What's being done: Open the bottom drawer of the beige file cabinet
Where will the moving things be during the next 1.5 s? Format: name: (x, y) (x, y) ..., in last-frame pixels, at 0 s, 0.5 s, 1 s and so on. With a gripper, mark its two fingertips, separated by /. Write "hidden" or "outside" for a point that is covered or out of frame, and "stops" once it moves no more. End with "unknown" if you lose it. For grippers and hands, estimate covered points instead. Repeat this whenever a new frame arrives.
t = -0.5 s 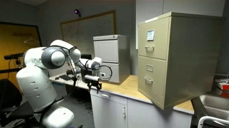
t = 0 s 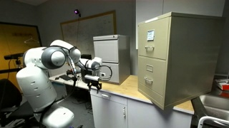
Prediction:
gripper: (98, 93)/(90, 91) (98, 93)/(91, 91) (108, 88)/(100, 88) (120, 78)/(113, 78)

